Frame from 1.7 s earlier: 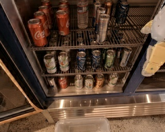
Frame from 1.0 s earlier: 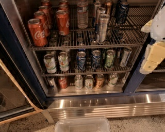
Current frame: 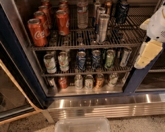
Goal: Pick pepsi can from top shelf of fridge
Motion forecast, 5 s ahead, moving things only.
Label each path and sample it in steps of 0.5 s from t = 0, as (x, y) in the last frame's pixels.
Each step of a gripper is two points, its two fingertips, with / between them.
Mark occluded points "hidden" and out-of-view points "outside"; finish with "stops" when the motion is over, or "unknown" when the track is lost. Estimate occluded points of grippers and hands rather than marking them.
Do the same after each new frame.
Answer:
gripper with yellow fingers: (138, 67)/(141, 27) (137, 58)/(142, 19) (135, 50)/(143, 11) (134, 42)/(143, 5) (132, 42)/(142, 4) (125, 37)/(136, 1) (121, 34)/(133, 0) (119, 33)/(131, 0) (115, 33)/(128, 1) (110, 33)/(123, 2) (109, 30)/(123, 2)

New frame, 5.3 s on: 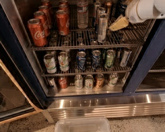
gripper with yellow fingers: (110, 28)/(125, 2) (120, 21)/(129, 9) (121, 18)/(129, 10) (118, 17)/(126, 9) (115, 14)/(125, 6) (116, 11)/(125, 4) (122, 9)/(129, 4) (121, 5)/(130, 2) (121, 2)/(130, 0) (121, 0)/(130, 0) (122, 1)/(130, 0)

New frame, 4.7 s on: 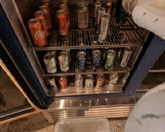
gripper with yellow fingers: (121, 0)/(130, 0) (122, 1)/(130, 0) (121, 3)/(130, 0) (121, 5)/(129, 3) (120, 8)/(127, 6) (120, 9)/(127, 7) (122, 10)/(129, 8) stops

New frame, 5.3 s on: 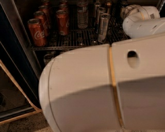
gripper with yellow fingers: (120, 11)/(130, 9) (119, 11)/(130, 9) (119, 11)/(130, 9) (119, 11)/(130, 9) (118, 11)/(130, 9) (118, 12)/(129, 9) (115, 12)/(128, 10) (115, 12)/(127, 10) (114, 12)/(127, 10) (115, 11)/(128, 9) (116, 10)/(128, 8)

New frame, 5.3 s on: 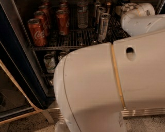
blue Pepsi can: (123, 10) (124, 9) (124, 10) (125, 13) (127, 15) (131, 18) (133, 19) (131, 18) (132, 19) (131, 18) (125, 18)
gripper with yellow fingers: (116, 9)/(129, 7) (117, 8)/(130, 6) (117, 9)/(130, 7) (118, 13)/(131, 10) (120, 15)/(133, 13) (124, 17)/(137, 14) (126, 18)/(139, 15) (124, 17)/(137, 14) (125, 18)/(138, 14) (123, 18)/(136, 14) (118, 18)/(130, 13)

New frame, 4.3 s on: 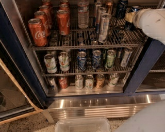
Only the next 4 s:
blue Pepsi can: (133, 18) (127, 18) (124, 19) (123, 20) (123, 19) (124, 17) (125, 19) (126, 21) (129, 21)
gripper with yellow fingers: (125, 18)/(138, 14) (120, 18)/(132, 13) (117, 18)/(129, 14) (116, 19)/(128, 14) (115, 18)/(127, 13) (116, 16)/(128, 11) (116, 17)/(128, 12) (117, 19)/(128, 13) (120, 19)/(130, 12)

